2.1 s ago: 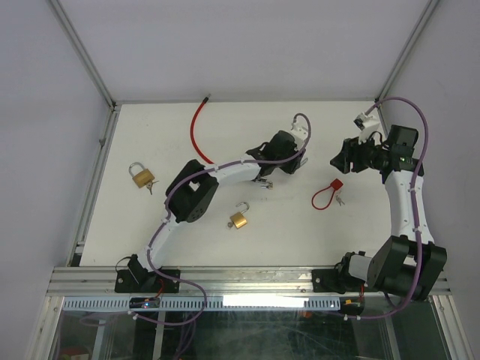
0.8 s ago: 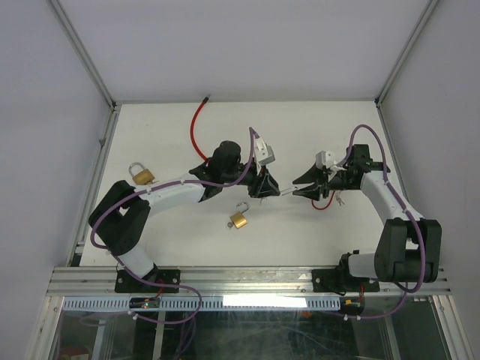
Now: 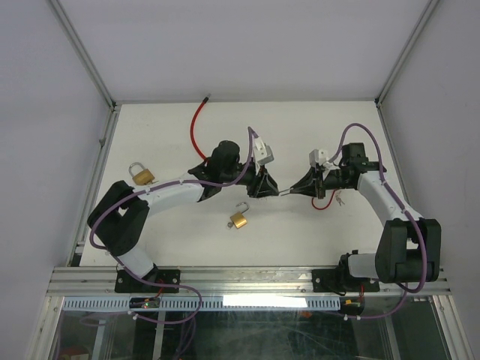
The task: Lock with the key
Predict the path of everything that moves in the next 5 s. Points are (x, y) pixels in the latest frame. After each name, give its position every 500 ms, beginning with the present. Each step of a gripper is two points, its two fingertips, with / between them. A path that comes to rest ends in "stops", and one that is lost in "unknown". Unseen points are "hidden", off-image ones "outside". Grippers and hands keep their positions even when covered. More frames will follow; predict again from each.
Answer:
small long-shackle brass padlock: (283, 193) (279, 192) (276, 193) (275, 196) (275, 198) (275, 201) (273, 204) (270, 205) (272, 206) (275, 204) (276, 203)
small silver keys: hidden hidden (260, 196) hidden hidden hidden (254, 212) (254, 212) (257, 213) (260, 211) (261, 209)
robot's left gripper: (278, 187)/(279, 193) (252, 181)/(261, 204) (257, 188)/(262, 208) (268, 190)/(270, 200) (271, 199)/(271, 200) (271, 203)/(271, 205) (270, 204)/(270, 206) (267, 210)/(267, 212) (243, 186)/(253, 211) (236, 195)/(245, 217) (239, 201)/(245, 220)
robot's right gripper: (290, 190)/(290, 189) (288, 187)/(288, 186) (284, 191)/(284, 191) (283, 194)/(283, 194) (283, 194)/(283, 194) (283, 200)/(283, 200) (278, 202)/(278, 201) (272, 205)/(272, 205) (279, 202)/(279, 202) (283, 201)/(283, 201) (283, 200)/(283, 200)

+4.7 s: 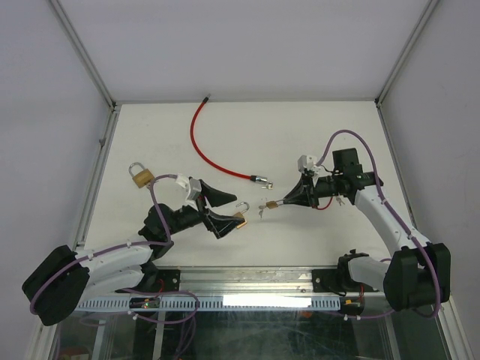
robot's left gripper: (236, 197)/(244, 218) (241, 203)/(248, 224) (252, 203)/(258, 218) (261, 204)/(264, 212) (264, 207)/(266, 212) (265, 211)/(265, 212) (259, 209)/(259, 210) (253, 206)/(253, 207) (238, 201)/(246, 218) (244, 196)/(254, 213) (258, 201)/(260, 206)

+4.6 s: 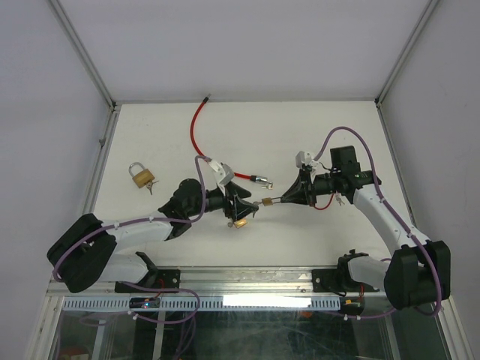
small long-shackle brass padlock: (272, 200) (273, 199) (273, 198) (274, 197) (295, 165) (308, 153) (307, 155) (308, 157) (309, 159) (309, 160) hidden
small silver keys: (255, 208) hidden hidden hidden (273, 166) (293, 141) (300, 147) stops
robot's left gripper: (251, 194)/(258, 206) (259, 203)/(261, 207) (262, 204)/(262, 205) (241, 205)/(241, 206) (275, 166)/(275, 166) (297, 139)/(298, 139) (300, 141)/(302, 140) (285, 150)/(295, 147) (259, 140)/(277, 150) (230, 172)/(247, 185) (216, 189)/(236, 200)
robot's right gripper: (280, 199)/(280, 199) (280, 199)/(280, 199) (280, 199)/(280, 199) (281, 196)/(281, 196) (302, 166)/(302, 166) (313, 155)/(313, 155) (311, 153)/(312, 154) (309, 153)/(318, 156) (313, 145)/(324, 145) (304, 146)/(313, 139) (272, 194)/(270, 167)

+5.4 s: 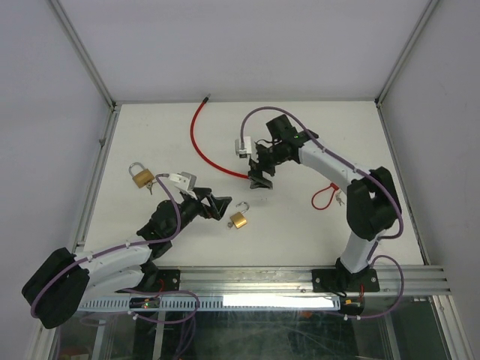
medium brass padlock with key: (239, 216) (239, 216) (239, 216) (239, 216) (239, 216) (239, 216) (239, 216) (240, 215) (243, 209) (246, 208) (251, 209)
robot's left gripper: (210, 189)/(230, 197) (207, 190)/(228, 197) (205, 190)/(226, 197) (205, 191)/(225, 198) (205, 192)/(224, 198) (205, 193)/(225, 199) (205, 193)/(224, 200) (205, 194)/(224, 201) (217, 198)/(233, 209) (224, 207)/(237, 219) (226, 200)/(238, 218)
robot's right gripper: (251, 187)/(250, 166) (244, 189)/(248, 178) (244, 185)/(248, 175) (246, 185)/(249, 177) (253, 214)/(250, 207) (245, 212)/(242, 205) (246, 214)/(244, 210) (247, 211)/(247, 211) (249, 203)/(249, 203) stops

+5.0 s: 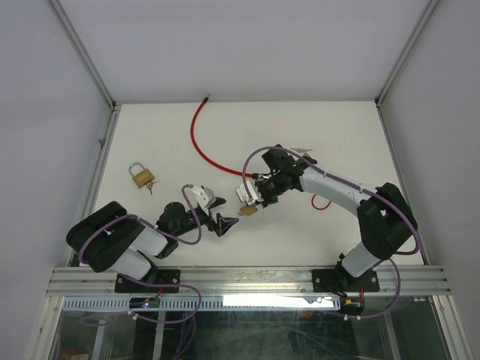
medium brass padlock with key: (251, 209) (253, 201) (255, 198) (254, 198) (255, 198) (254, 199) (252, 202) (251, 202) (251, 203) (248, 207) (251, 217)
robot's left gripper: (226, 200)/(238, 218) (235, 199)/(246, 220) (228, 198)/(242, 213) (224, 199)/(239, 212) (228, 203)/(240, 214) (233, 200)/(244, 210) (243, 192)/(253, 206) (247, 198)/(253, 206) (252, 205)/(254, 208) (247, 210)/(248, 214) (252, 218)/(252, 223)
robot's right gripper: (250, 206)/(250, 206) (253, 205)/(250, 200) (261, 200)/(258, 192) (262, 200)/(260, 194) (261, 195)/(261, 195) (258, 197)/(258, 197) (256, 199)/(256, 199) (256, 200)/(256, 200) (256, 200)/(256, 199) (259, 196)/(254, 179) (274, 224)/(265, 195)

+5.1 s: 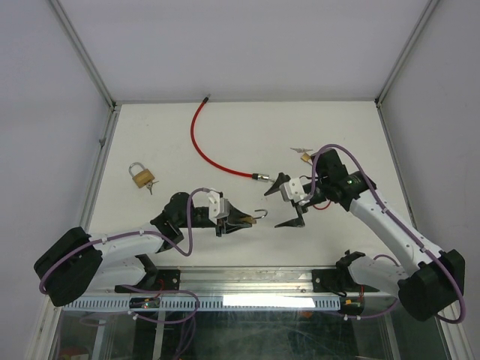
medium brass padlock with key: (252, 218) (251, 219) (252, 219) (252, 219) (248, 217) (249, 219) (247, 223) (246, 226) (244, 227) (245, 224) (247, 220)
robot's left gripper: (252, 220)/(252, 224) (252, 221)/(252, 225) (252, 221)/(252, 226) (252, 219)/(252, 223) (249, 216)/(250, 220) (250, 219)/(251, 223) (248, 224)/(249, 228) (247, 229)/(247, 232) (245, 228)/(246, 231) (244, 227)/(244, 231) (243, 204)/(249, 220)
robot's right gripper: (274, 225)/(264, 196) (267, 223)/(261, 208) (264, 219)/(261, 213) (262, 215)/(262, 215) (258, 214)/(258, 214) (257, 216)/(257, 216) (253, 223)/(253, 222) (250, 227)/(250, 227) (246, 227)/(246, 226) (244, 227)/(243, 226) (249, 219)/(249, 219)

